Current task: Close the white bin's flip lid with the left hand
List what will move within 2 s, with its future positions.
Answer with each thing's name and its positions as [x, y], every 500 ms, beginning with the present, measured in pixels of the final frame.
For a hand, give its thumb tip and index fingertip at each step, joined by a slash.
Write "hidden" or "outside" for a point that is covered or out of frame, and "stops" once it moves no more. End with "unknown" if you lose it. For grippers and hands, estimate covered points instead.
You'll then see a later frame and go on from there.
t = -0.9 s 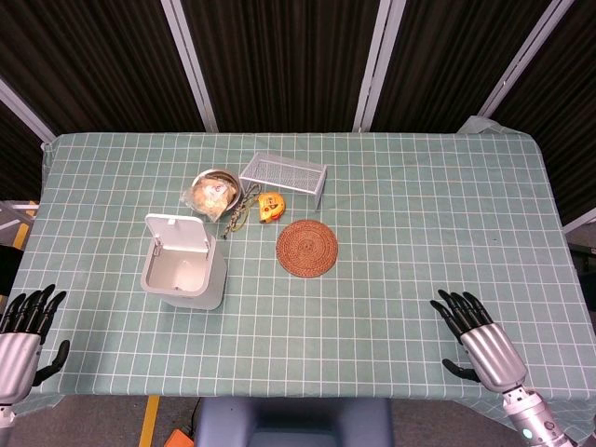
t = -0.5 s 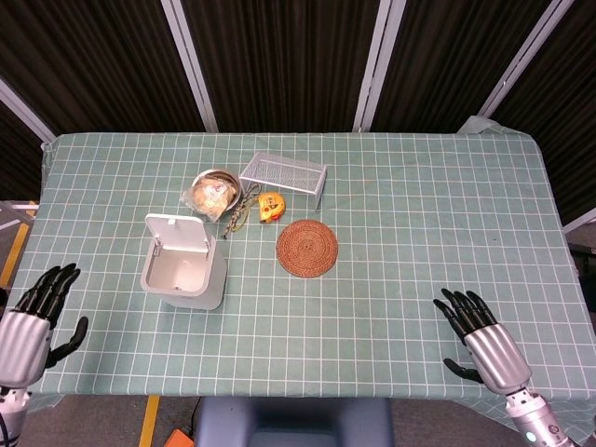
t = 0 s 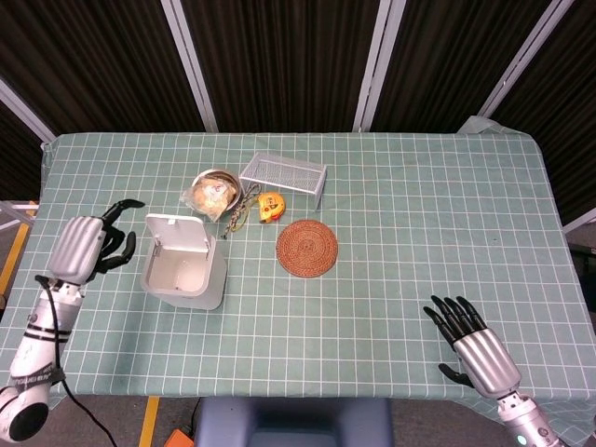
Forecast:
left robot hand: [132, 234]/[143, 205] [153, 238]/[165, 214] [156, 264]/[172, 242] [145, 300]/[162, 273] [132, 299]/[147, 252]

